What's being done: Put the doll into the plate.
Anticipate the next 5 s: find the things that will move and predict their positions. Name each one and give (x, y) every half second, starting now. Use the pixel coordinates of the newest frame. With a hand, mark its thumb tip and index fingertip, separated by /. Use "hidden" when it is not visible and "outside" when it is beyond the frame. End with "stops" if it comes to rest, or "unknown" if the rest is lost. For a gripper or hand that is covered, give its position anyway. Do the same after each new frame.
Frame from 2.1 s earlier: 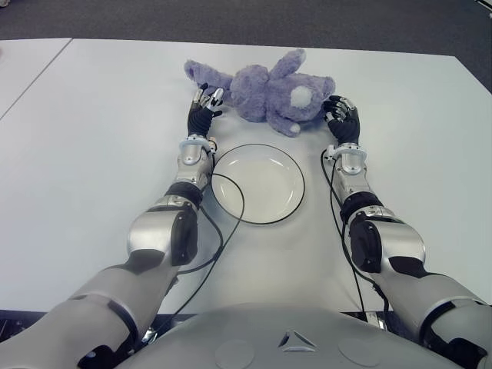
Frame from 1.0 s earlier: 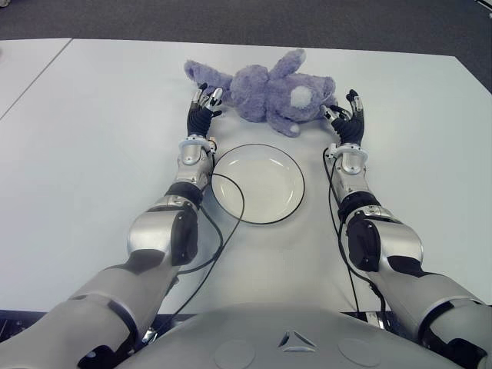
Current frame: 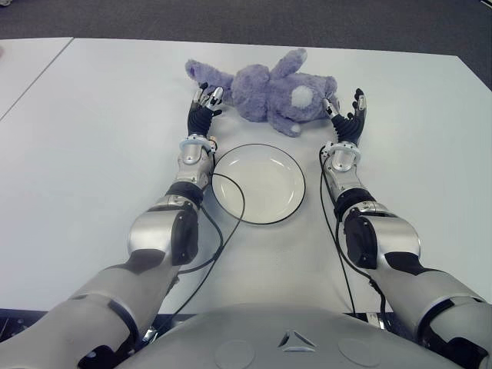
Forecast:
right robot hand: (324, 100)/(358, 90) (328, 107)/(359, 88) (335, 105)/(365, 81) (341, 102)/(371, 75) (344, 97)/(373, 62) (346, 92)/(376, 48) (349, 87)/(379, 35) (342, 85)/(367, 32) (332, 84)/(351, 34) (323, 86)/(333, 42) (317, 83)/(318, 45)

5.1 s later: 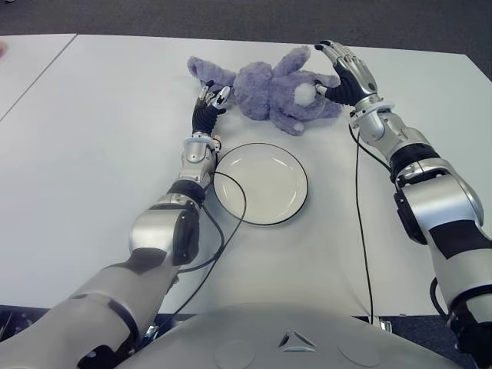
right robot hand: (316, 82)/(315, 46) (311, 80)/(306, 48) (311, 74)/(303, 45) (309, 67)/(302, 34) (309, 62)/(311, 14) (311, 67)/(319, 7) (305, 76)/(311, 18) (299, 85)/(303, 29) (295, 101)/(296, 55) (293, 112)/(292, 69) (293, 110)/(292, 69)

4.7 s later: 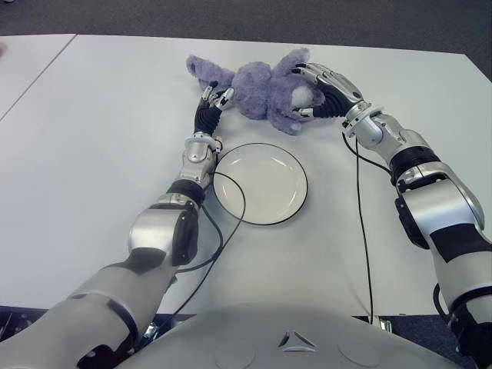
purple plush bunny doll: (269, 92) (269, 92) (269, 92) (269, 93) (268, 94) (268, 96) (269, 97) (278, 87) (288, 70) (300, 60) (298, 46)
left robot hand: (232, 89)/(215, 82) (232, 89)/(215, 82) (232, 89)/(215, 82) (233, 90)/(217, 83) (235, 90)/(220, 84) (236, 91)/(223, 85) (237, 91)/(224, 85) (232, 90)/(219, 84) (209, 85)/(195, 81) (180, 82)/(164, 80) (165, 81)/(150, 82)
right robot hand: (293, 111)/(292, 70) (294, 108)/(292, 69) (295, 117)/(296, 71) (294, 120)/(296, 75) (289, 119)/(294, 80) (285, 118)/(292, 85) (285, 114)/(295, 86) (290, 104)/(304, 76) (294, 93)/(316, 66) (301, 86)/(327, 60) (296, 73)/(325, 47)

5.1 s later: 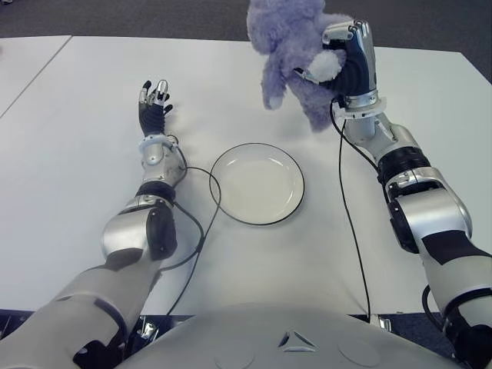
purple plush bunny doll: (297, 42) (284, 40) (265, 62) (241, 94) (234, 118) (232, 126) (232, 129) (232, 128) (231, 122) (230, 116) (229, 110)
white plate with dark rim: (260, 184) (260, 184) (260, 184) (260, 184) (260, 184) (262, 179) (266, 173) (269, 165) (273, 154) (274, 147) (275, 140)
right robot hand: (294, 70)/(324, 44) (289, 65)/(319, 42) (282, 90)/(306, 65) (273, 119)/(286, 99) (266, 142)/(273, 123) (261, 146)/(267, 128) (256, 146)/(263, 129) (253, 148)/(262, 122) (253, 150)/(268, 104) (254, 140)/(272, 98) (255, 130)/(276, 91)

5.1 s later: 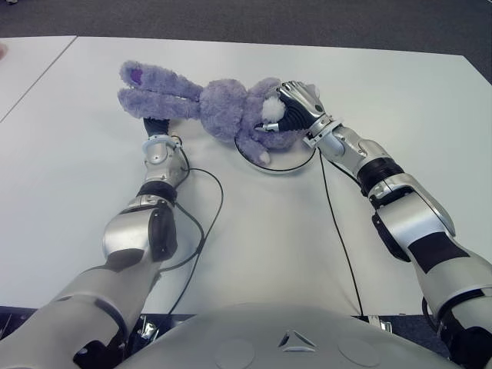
white plate with dark rim: (275, 138) (276, 133) (277, 128) (277, 125) stops
right robot hand: (255, 128)/(277, 90) (258, 123)/(272, 84) (262, 119)/(268, 77) (260, 128)/(266, 83) (257, 139)/(264, 91) (256, 141)/(263, 93) (257, 139)/(263, 92) (256, 142)/(263, 89) (258, 146)/(270, 79) (274, 152)/(291, 73) (303, 116)/(346, 32)

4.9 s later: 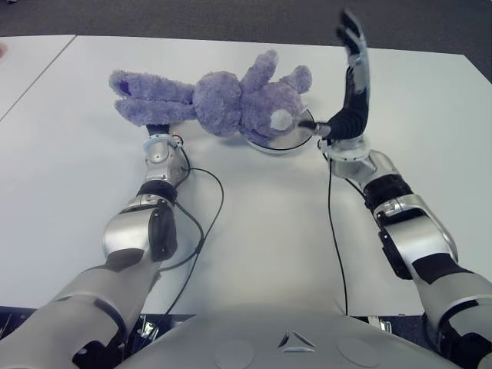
purple plush bunny doll: (226, 101) (226, 101) (226, 101) (225, 102) (223, 103) (222, 106) (239, 114) (244, 117) (244, 119) stops
left robot hand: (170, 81)/(155, 81) (170, 81)/(155, 81) (169, 81)/(153, 81) (168, 82)/(153, 82) (169, 84)/(155, 82) (177, 90)/(165, 82) (207, 104)/(202, 86) (218, 107)/(216, 88) (221, 108)/(221, 88) stops
right robot hand: (299, 124)/(339, 31) (320, 87)/(372, 35) (342, 85)/(389, 67) (340, 99)/(380, 84) (338, 108)/(368, 95) (338, 108)/(364, 92) (332, 109)/(358, 91) (325, 111)/(345, 91) (317, 113)/(331, 90) (311, 115)/(319, 89) (311, 115)/(318, 89)

